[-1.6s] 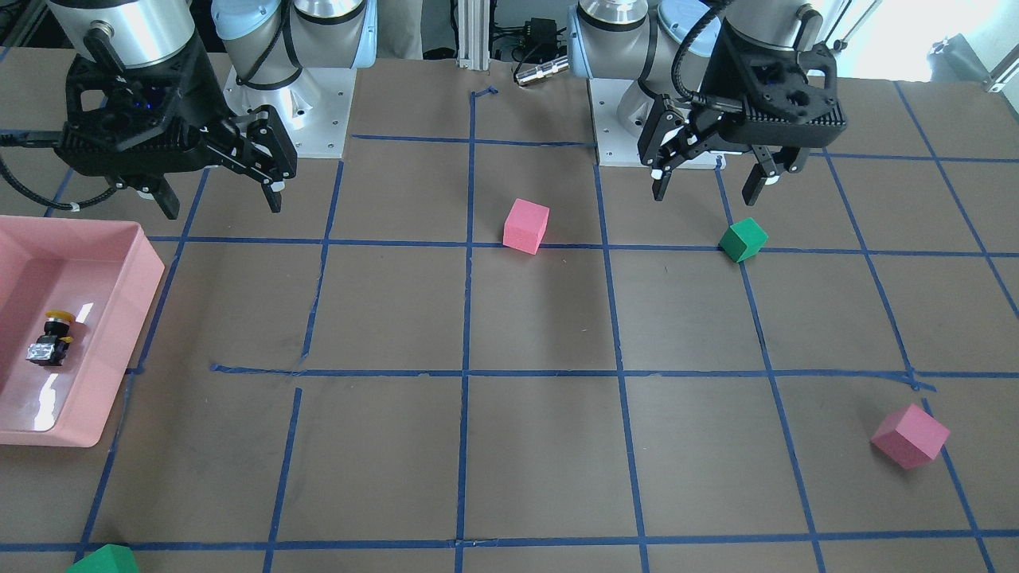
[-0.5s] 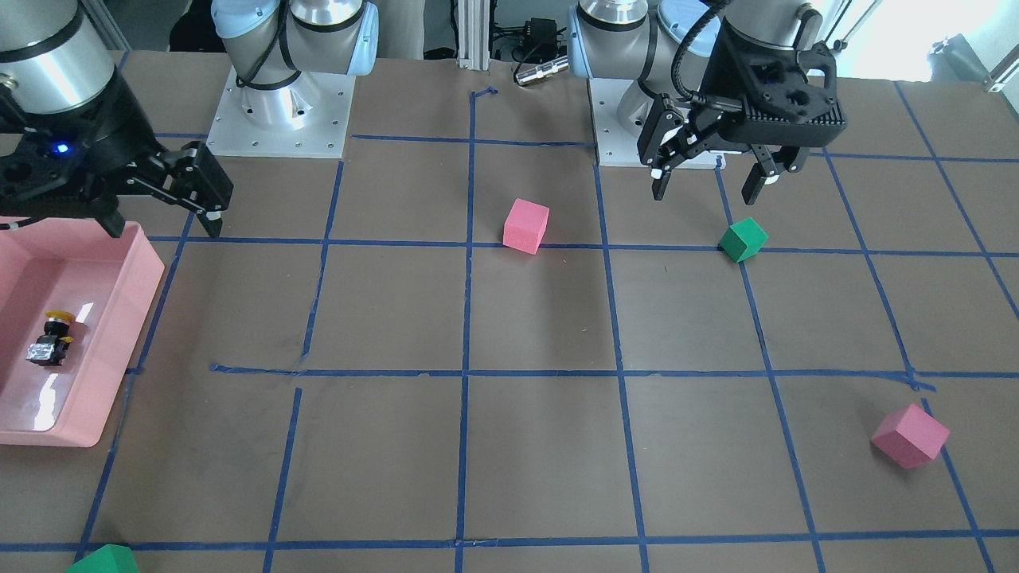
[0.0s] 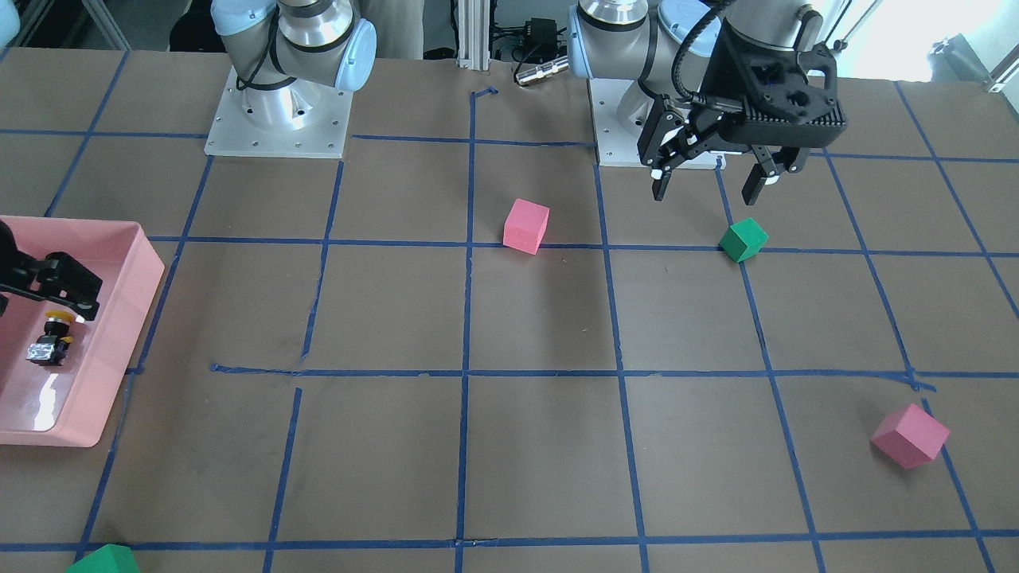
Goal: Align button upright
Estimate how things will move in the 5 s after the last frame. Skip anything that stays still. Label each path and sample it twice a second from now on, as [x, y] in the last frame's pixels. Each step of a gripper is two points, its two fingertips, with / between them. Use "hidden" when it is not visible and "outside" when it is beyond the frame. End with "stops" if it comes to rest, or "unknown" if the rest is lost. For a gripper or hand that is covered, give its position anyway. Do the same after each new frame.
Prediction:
robot's right gripper: [92, 311]/[8, 308] [27, 326]/outside [21, 323]/outside [25, 327]/outside [27, 333]/outside [42, 353]/outside [56, 363]/outside [60, 367]/[2, 362] [68, 361]/[10, 357] [78, 350]/[21, 346] [83, 346]/[28, 342]

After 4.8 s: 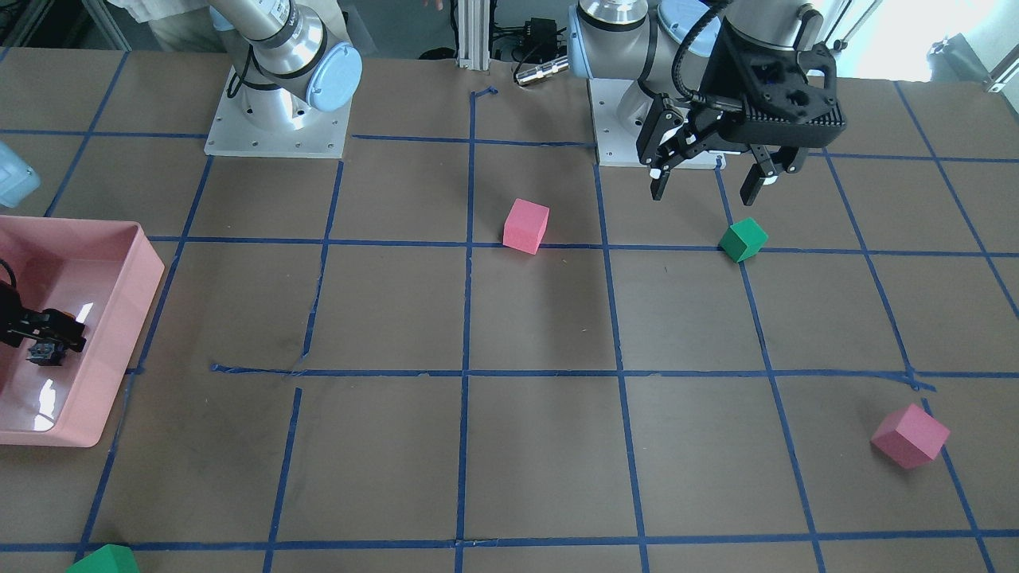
yellow-capped black push button: [51, 339] [39, 335] [28, 330] [48, 328] [95, 328] [188, 337] [310, 351] [432, 365] [481, 368] stops
robot's right gripper: [81, 347]/[24, 342] [78, 344]/[34, 340] [62, 341]/[35, 339] [28, 317]/outside [59, 315]/[21, 319] [269, 340]/[233, 342] [425, 358]/[394, 357] [486, 374]/[459, 371] [492, 371]/[466, 368] [494, 368]/[469, 364] [507, 360]/[456, 355]

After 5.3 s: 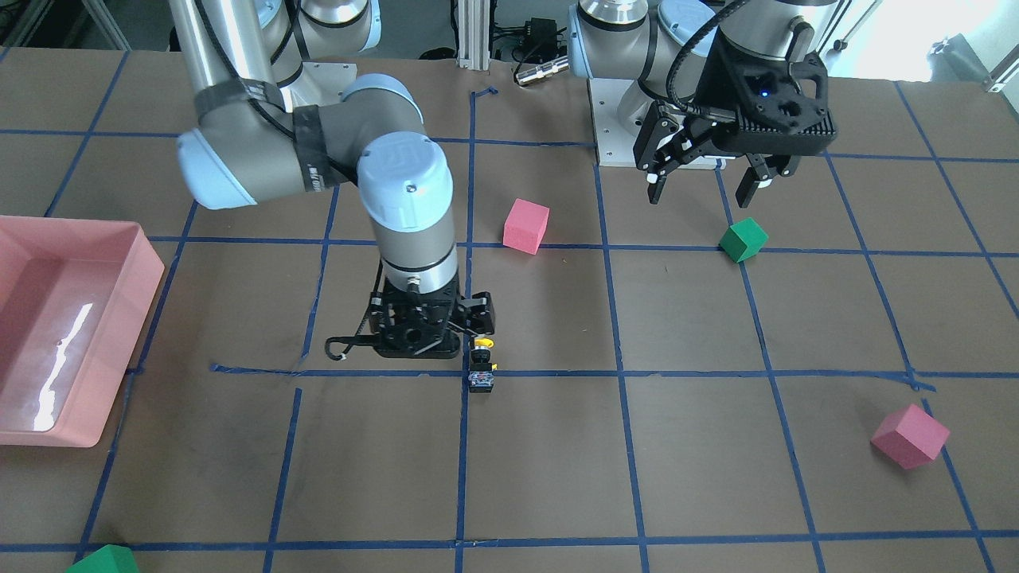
yellow-capped black push button: [481, 366] [481, 366] [481, 366] [481, 366] [481, 366] [481, 366] [481, 366] [481, 366] [481, 366] [483, 345] [487, 319]
robot's left gripper: [735, 201]/[654, 199] [716, 203]/[638, 202] [644, 238]/[570, 238] [579, 275]/[510, 274] [543, 305]/[484, 304] [527, 334]/[471, 333] [512, 351]/[457, 348] [500, 356]/[452, 351] [488, 358]/[464, 356] [498, 355]/[473, 353] [496, 305]/[470, 307]
robot's right gripper: [469, 340]/[405, 340] [310, 268]/[233, 273] [272, 204]/[188, 214] [274, 203]/[190, 214] [273, 207]/[189, 217] stops

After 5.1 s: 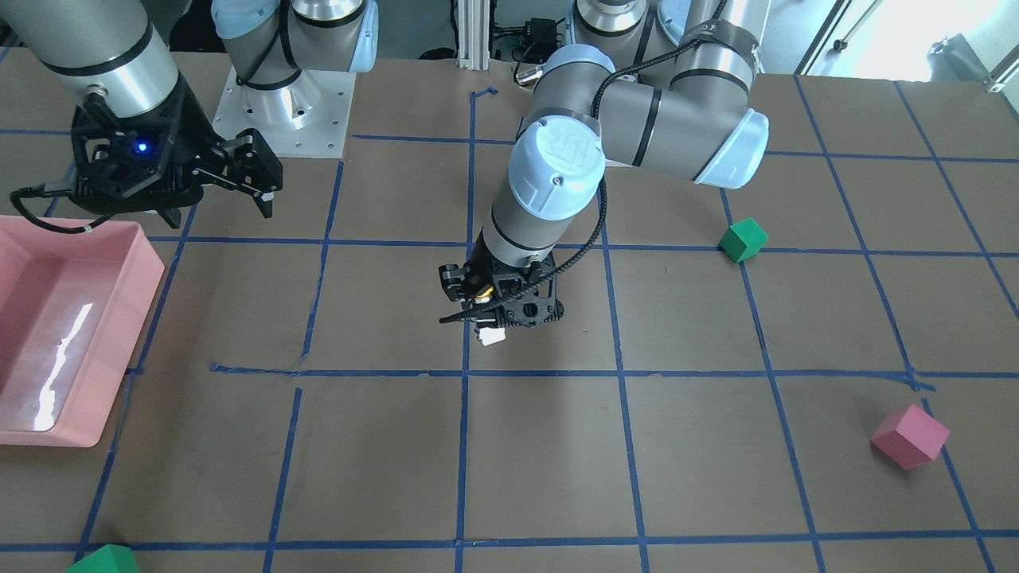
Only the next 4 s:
yellow-capped black push button: [487, 315] [467, 325] [465, 335] [465, 344] [465, 354] stops
robot's left gripper: [491, 300]/[465, 304] [465, 308]/[446, 324] [463, 338]/[447, 356] [463, 342]/[449, 360] [464, 343]/[450, 361] [479, 330]/[448, 369] [538, 325]/[497, 362] [623, 275]/[562, 290] [701, 212]/[626, 215]

